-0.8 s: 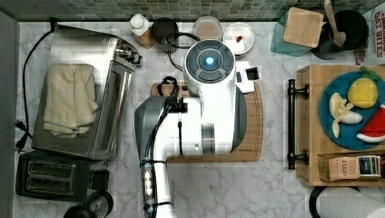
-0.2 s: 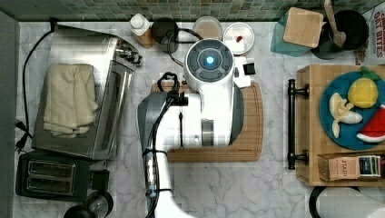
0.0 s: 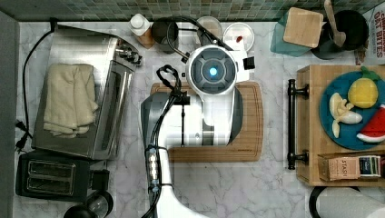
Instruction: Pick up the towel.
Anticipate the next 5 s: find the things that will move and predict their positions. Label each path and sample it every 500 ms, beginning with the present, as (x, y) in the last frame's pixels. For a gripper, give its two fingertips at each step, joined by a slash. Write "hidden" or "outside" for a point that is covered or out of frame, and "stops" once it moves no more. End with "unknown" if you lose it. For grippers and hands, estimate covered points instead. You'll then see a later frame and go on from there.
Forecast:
beige folded towel: (70, 99) (70, 99) (70, 99) (70, 99) (70, 99) (70, 99) (70, 99) (70, 99) (69, 98) (69, 95) (69, 91)
gripper: (205, 72)/(200, 69) (187, 63)/(180, 60) (172, 73)/(146, 66) (153, 90)/(122, 84) (114, 83)/(81, 82) (96, 82)/(62, 86) (99, 85)/(67, 92) (95, 92)/(64, 97) (88, 91)/(60, 94) (75, 90)/(59, 90) (70, 83)/(61, 84)

